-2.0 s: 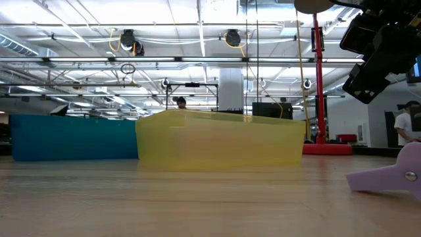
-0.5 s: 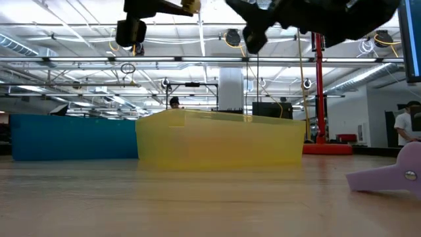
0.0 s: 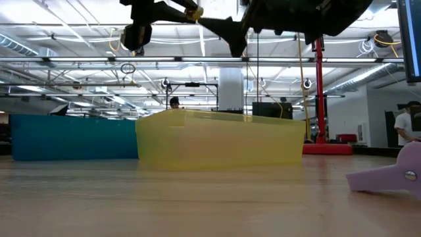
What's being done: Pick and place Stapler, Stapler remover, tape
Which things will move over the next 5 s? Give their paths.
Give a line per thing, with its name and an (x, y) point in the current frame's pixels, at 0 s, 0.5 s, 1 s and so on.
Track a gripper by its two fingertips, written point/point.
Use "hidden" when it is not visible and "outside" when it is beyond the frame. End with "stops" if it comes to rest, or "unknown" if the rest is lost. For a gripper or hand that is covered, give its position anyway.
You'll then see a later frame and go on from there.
small yellow staple remover: (194, 13) (197, 12) (198, 14) (197, 17) (197, 20) (197, 23) (197, 34) (188, 56) hidden hidden hidden
robot's left gripper: (194, 20)/(196, 12) (197, 18)/(199, 11) (199, 20)/(201, 13) (198, 24)/(200, 17) (198, 25)/(200, 18) (198, 26)/(201, 17) (169, 56)/(179, 21) (121, 84)/(138, 64) (113, 51)/(126, 32) (103, 49)/(114, 33) (103, 52)/(115, 38)
robot's right gripper: outside/(199, 19) outside/(199, 28) (195, 4)/(191, 37) (195, 11)/(193, 32) (194, 14)/(193, 21) (194, 14)/(193, 21) (194, 26)/(194, 32) (188, 46)/(188, 50) (178, 100)/(180, 103) (215, 125)/(218, 127) (223, 126)/(226, 127)

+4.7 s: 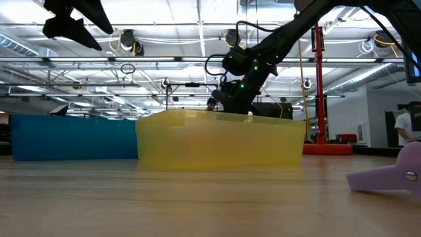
robot's right gripper: (224, 127)/(226, 128) (222, 128)/(225, 129) (227, 127)/(230, 128) (233, 131)/(237, 132) (223, 114)/(229, 116) (215, 117)/(220, 118) (216, 125)/(222, 125) (214, 127)/(220, 128) (213, 130)/(218, 131) (211, 119)/(217, 121) (268, 86)/(270, 90)

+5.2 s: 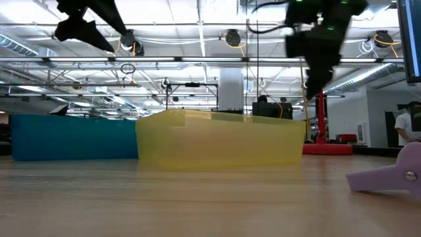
robot's left gripper: (114, 53)/(127, 37) (138, 43)/(151, 19) (134, 57)/(148, 33) (120, 58)/(132, 36) (106, 56)/(112, 34) (102, 53)/(106, 30) (102, 53)/(105, 31) (104, 53)/(108, 31) stops
robot's right gripper: (306, 93)/(307, 98) (349, 94)/(345, 108) outside outside (411, 71)/(414, 96) outside outside outside outside outside outside

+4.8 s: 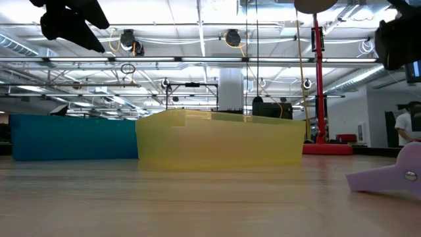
green tape roll: hidden hidden hidden hidden hidden (406, 125) (330, 88) (246, 41) (226, 24) (216, 30) (214, 36)
robot's left gripper: (105, 53)/(109, 31) (104, 53)/(109, 31) (106, 53)/(112, 32) (113, 56)/(120, 38) (114, 57)/(121, 39) (115, 56)/(123, 38) (129, 42)/(139, 17) (151, 29)/(164, 3) (185, 29)/(198, 3) (205, 47)/(215, 22) (209, 40)/(217, 14)
robot's right gripper: outside outside outside outside outside outside (299, 86)/(301, 92) (236, 33)/(237, 39) (222, 19)/(223, 24) (214, 25)/(214, 30) (210, 37)/(211, 42)

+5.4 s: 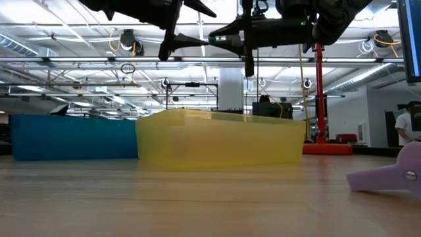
green tape roll: (212, 40) (211, 33) (212, 32) (212, 31) (212, 30) (211, 29) (209, 38) (205, 51) hidden hidden hidden
robot's left gripper: (208, 43)/(216, 17) (209, 41)/(216, 15) (212, 42)/(219, 15) (219, 41)/(224, 14) (220, 35)/(222, 22) (220, 30)/(221, 25) (217, 39)/(218, 35) (205, 69)/(207, 65) (180, 111)/(183, 109) (180, 130)/(183, 129) (177, 141)/(180, 140)
robot's right gripper: (209, 35)/(209, 40) (209, 29)/(209, 35) (209, 29)/(209, 35) (208, 30)/(209, 35) (208, 28)/(209, 34) (208, 28)/(209, 33) (208, 29)/(209, 41) (211, 45)/(214, 62) stops

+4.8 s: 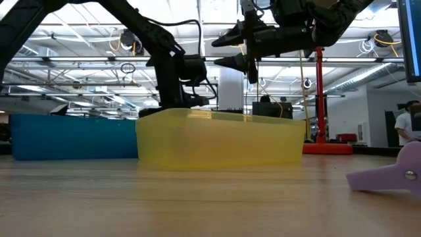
robot's left gripper: (177, 140)/(180, 139) (173, 141)/(183, 140) (176, 109)/(190, 102) (184, 67)/(197, 56) (195, 41)/(209, 25) (167, 36)/(180, 22) (134, 38)/(140, 17) (119, 45)/(121, 21) stops
robot's right gripper: (211, 46)/(214, 62) (211, 44)/(214, 60) (245, 17)/(238, 42) (379, 47)/(376, 79) outside outside outside outside outside outside outside

